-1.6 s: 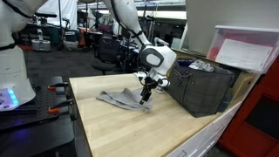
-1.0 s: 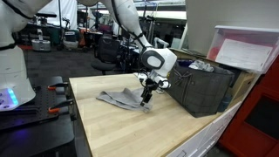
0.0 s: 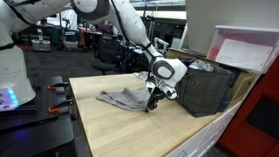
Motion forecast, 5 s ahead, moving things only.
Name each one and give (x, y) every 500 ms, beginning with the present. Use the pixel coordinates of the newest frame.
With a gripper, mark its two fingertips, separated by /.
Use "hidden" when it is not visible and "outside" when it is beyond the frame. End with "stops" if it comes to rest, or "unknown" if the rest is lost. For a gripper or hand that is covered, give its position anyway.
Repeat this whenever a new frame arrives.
gripper: (146, 112)/(146, 109) (148, 109)/(148, 107) (147, 109)/(147, 109) (146, 106)/(146, 106) (140, 96)/(140, 96) (135, 90)/(135, 90) (130, 85)/(130, 85) (125, 80)/(125, 80) (117, 70)/(117, 70) (114, 62)/(114, 62) (112, 59)/(112, 56)

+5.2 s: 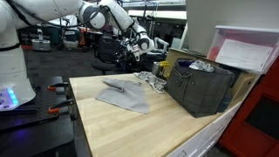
gripper: (114, 61)/(113, 56) (130, 80)/(128, 74) (135, 90)/(133, 85) (135, 89)/(134, 87) (138, 88)/(138, 87) (146, 90)/(145, 89) (149, 96)/(146, 92) (149, 95)/(147, 89) (140, 107)/(140, 100) (136, 111)/(137, 105) (138, 109)/(139, 108)

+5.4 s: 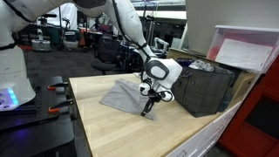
gripper: (143, 115)/(143, 115) (144, 122)/(145, 119) (143, 115)/(146, 108) (129, 109)/(131, 102) (114, 111)/(114, 104) (112, 112)/(110, 106) (107, 118)/(105, 111) (112, 106)/(110, 100) (125, 94)/(122, 88) (129, 92)/(125, 86) (148, 80)/(142, 75)

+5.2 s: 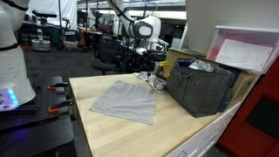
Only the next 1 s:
gripper: (149, 76)/(143, 71) (150, 70)/(144, 65) (149, 67)/(143, 62)

